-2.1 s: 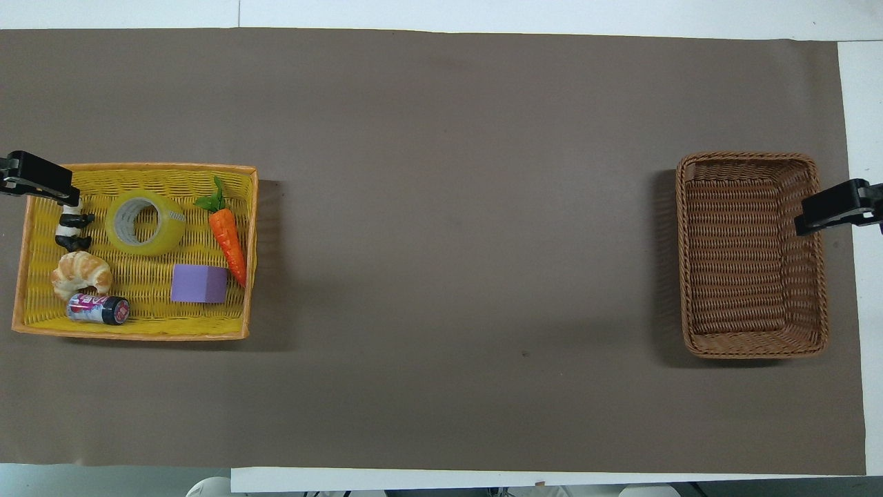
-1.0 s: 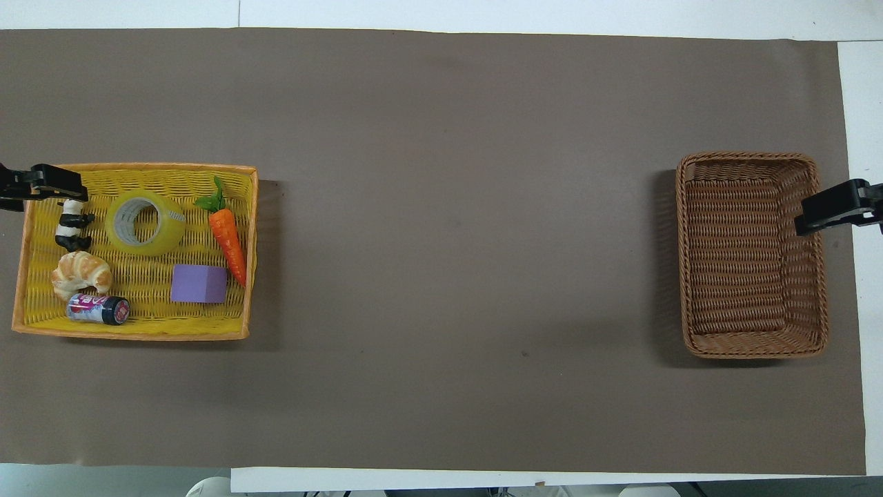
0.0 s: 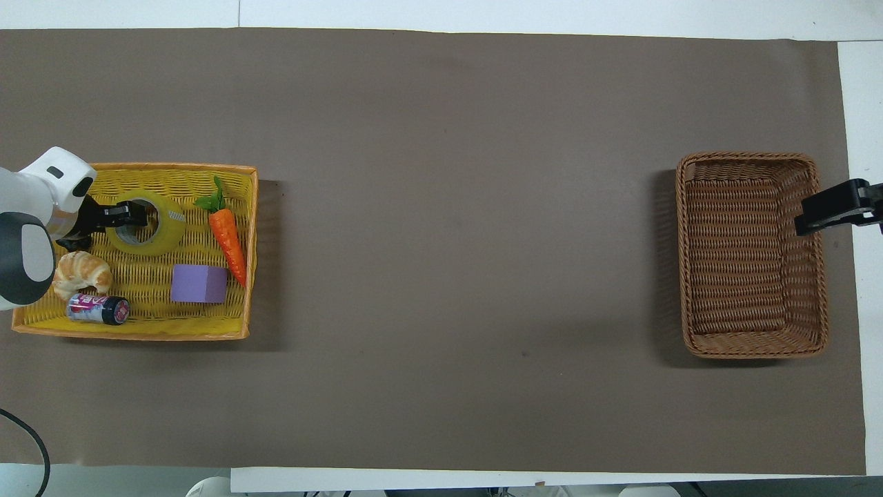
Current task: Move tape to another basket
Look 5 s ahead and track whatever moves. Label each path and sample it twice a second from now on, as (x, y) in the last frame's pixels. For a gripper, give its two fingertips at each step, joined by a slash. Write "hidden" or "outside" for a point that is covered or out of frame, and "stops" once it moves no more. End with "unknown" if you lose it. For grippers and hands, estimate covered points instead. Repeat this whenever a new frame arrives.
yellow tape roll: (145, 222) (145, 216) (160, 159) (335, 166) (417, 181) stops
robot's left gripper: (139, 218)/(104, 225) (132, 221)/(120, 223) (142, 170)/(129, 173) (348, 185)/(334, 191) (399, 196)/(386, 202) (398, 195)/(385, 201) (400, 197)/(386, 203) (400, 201)/(387, 207) (400, 203)/(387, 209) (400, 203)/(386, 210) (366, 182)/(308, 208)
robot's right gripper: (882, 226)/(802, 226) (882, 226)/(802, 226) (882, 226)/(802, 226) (882, 226)/(802, 226) (783, 211)/(719, 218) (624, 214)/(595, 206) (513, 200)/(490, 180) (474, 201)/(451, 176) (460, 203)/(439, 183) (454, 201)/(439, 187) (442, 201)/(427, 187)

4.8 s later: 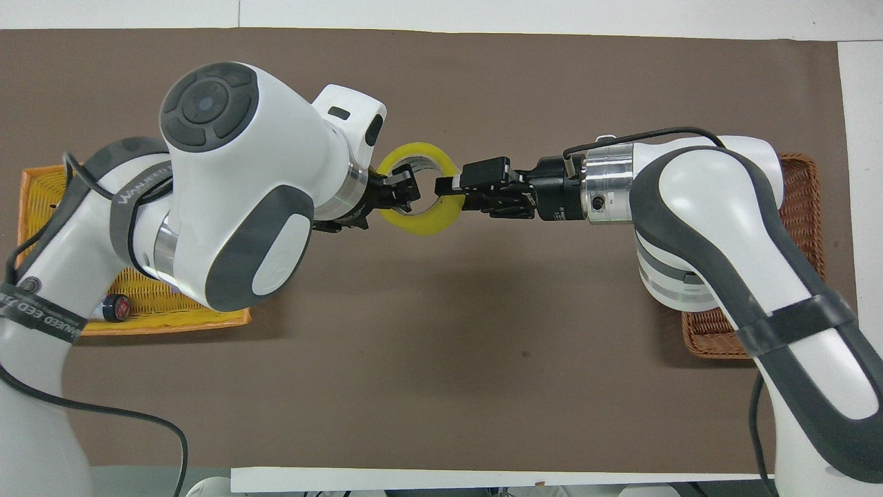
yellow tape roll: (419, 188) (415, 184) (426, 182) (538, 184) (711, 212) (752, 253) (738, 259) (756, 255) stops
robot's left gripper: (397, 199)/(357, 217) (187, 158)/(124, 187) (47, 177)/outside (26, 178)/outside (30, 174)/outside (38, 177)/outside (53, 184)/outside stops
robot's right gripper: (453, 201)/(439, 187) (451, 199)/(436, 185) (453, 199)/(438, 185) (548, 197)/(535, 187) (739, 221)/(735, 216) (778, 256)/(775, 256) (763, 262)/(758, 264) (780, 256)/(766, 263) (827, 199)/(792, 229) (849, 194)/(788, 207) outside/(818, 198)

